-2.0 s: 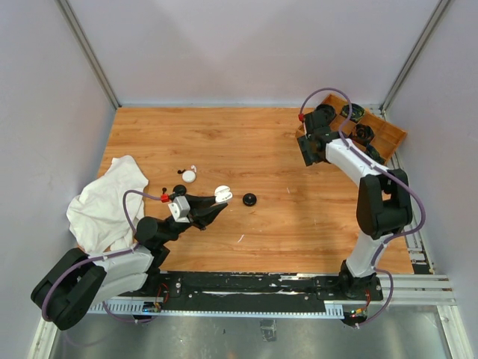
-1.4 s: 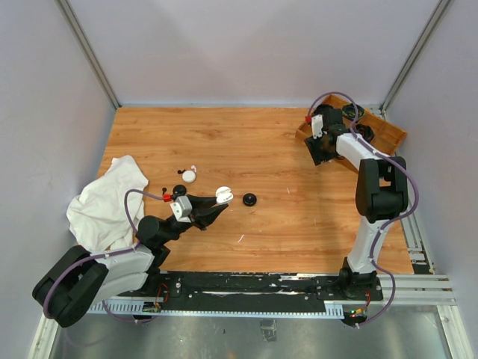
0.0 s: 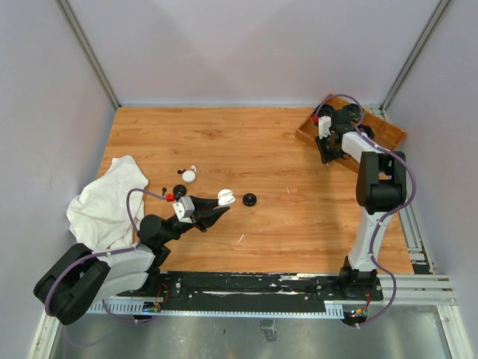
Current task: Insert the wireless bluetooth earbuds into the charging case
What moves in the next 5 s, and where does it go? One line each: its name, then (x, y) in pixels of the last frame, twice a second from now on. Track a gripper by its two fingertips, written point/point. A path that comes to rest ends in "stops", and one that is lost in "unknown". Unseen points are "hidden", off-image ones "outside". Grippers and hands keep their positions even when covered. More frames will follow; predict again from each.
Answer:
white earbud: (327, 163) (319, 174) (308, 192) (300, 211) (296, 222) (296, 223) (295, 224) (296, 215) hidden hidden hidden
robot's right gripper: (323, 162)/(326, 160) (321, 169)/(324, 168) (304, 188)/(307, 187) (297, 209)/(301, 208) (293, 218)/(298, 217) (291, 220)/(298, 218) (293, 222)/(298, 221) (296, 216)/(299, 215) (281, 195)/(284, 193) (253, 190)/(256, 187) (230, 192)/(232, 188)

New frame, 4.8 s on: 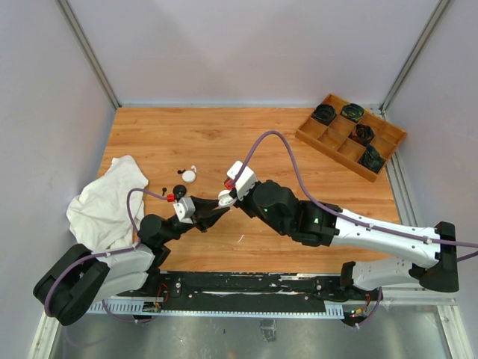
robot's right gripper: (235, 190)/(237, 187) (223, 194)/(225, 191) (222, 197)/(224, 193) (221, 199)/(223, 195) (220, 202)/(224, 196) (221, 206)/(230, 193) (230, 200)/(243, 185) (232, 199)/(245, 184) (227, 204)/(240, 188) (225, 203)/(238, 187) (224, 200)/(240, 180)

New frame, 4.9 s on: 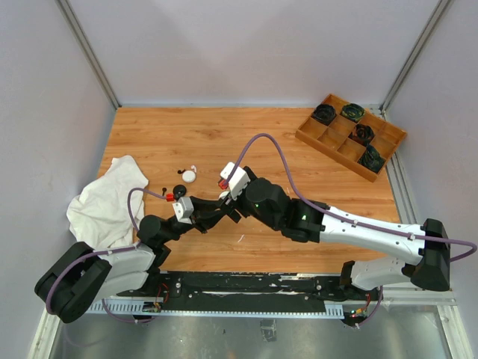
white charging case: (226, 199) (229, 203) (228, 203) (230, 202) (233, 201) (235, 200) (239, 200) (243, 200) (248, 200) stops
black charging case: hidden hidden hidden hidden hidden (249, 200) (254, 199) (259, 197) (263, 196) stops
robot's left gripper: (228, 203)/(230, 208) (230, 207)/(233, 213) (231, 207)/(233, 213) (232, 204)/(234, 210) (238, 197)/(240, 200) (235, 205)/(238, 205) (238, 207)/(242, 206) (248, 205)/(254, 203) (240, 202)/(257, 197) (204, 194)/(227, 189) (171, 185)/(193, 178)
robot's right gripper: (223, 200)/(238, 181) (229, 207)/(240, 184) (226, 222)/(231, 201) (229, 220)/(233, 197) (250, 207)/(265, 187) (270, 206)/(290, 192) (277, 204)/(298, 191) (280, 206)/(302, 194) stops

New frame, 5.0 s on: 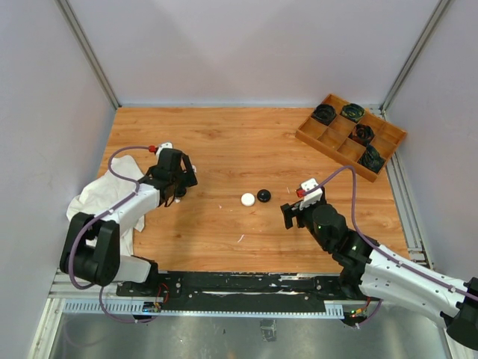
black charging case: (179, 191) (179, 191) (179, 191) hidden hidden hidden hidden hidden (259, 199) (260, 199) (264, 194)
robot's left gripper: (170, 185)/(192, 178) (172, 191)/(189, 186) (174, 192)/(187, 188) (186, 183)/(200, 183) (212, 175)/(225, 182) (239, 182)/(246, 196) (253, 190)/(255, 206) (260, 193)/(260, 209) (262, 196)/(261, 212) (256, 187)/(260, 211) (243, 181)/(261, 205)
robot's right gripper: (282, 205)/(304, 194) (282, 205)/(303, 194) (281, 205)/(303, 194) (275, 209)/(296, 196) (278, 203)/(299, 193) (273, 202)/(291, 194) (263, 202)/(274, 194) (257, 203)/(264, 197) (258, 204)/(260, 202) (260, 201)/(262, 199) (267, 195)/(270, 193)

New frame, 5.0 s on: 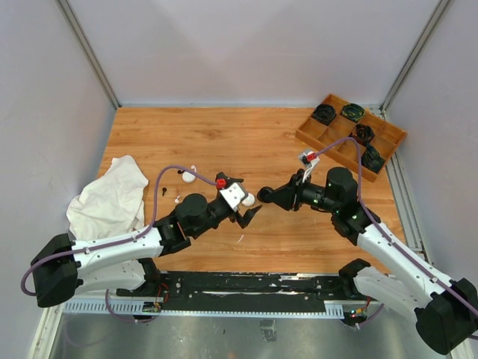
robot's left gripper: (243, 180)/(262, 204) (246, 182)/(260, 197) (258, 187)/(262, 196) (261, 189)/(262, 193) (256, 191)/(257, 192) (252, 191)/(253, 193) (251, 195)/(252, 197) (254, 199)/(254, 201) stops
robot's right gripper: (267, 196)/(270, 193) (267, 192)/(270, 189) (269, 190)/(270, 187) (267, 192)/(268, 188) (265, 199)/(268, 190) (265, 209)/(269, 188) (265, 211)/(268, 187) (260, 212)/(260, 197) (259, 212)/(259, 199) (258, 211)/(259, 201) (257, 210)/(257, 203)

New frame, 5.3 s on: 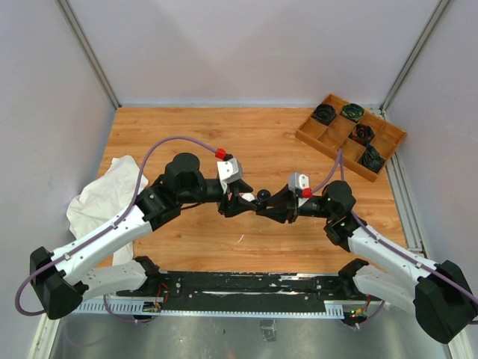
black charging case: (259, 204) (259, 203) (261, 202) (260, 203) (260, 197) (264, 192) stops
robot's left gripper: (252, 191)/(256, 206) (252, 191)/(258, 211) (252, 185)/(260, 203) (250, 176)/(261, 192) (238, 167)/(255, 180) (194, 167)/(214, 167) (165, 182)/(184, 179) (158, 184)/(171, 181) (159, 188)/(169, 187) stops
robot's right gripper: (256, 211)/(256, 205) (258, 209)/(258, 203) (258, 210)/(259, 203) (257, 210)/(258, 204) (258, 205)/(259, 199) (262, 201)/(264, 195) (264, 200)/(267, 195) stops

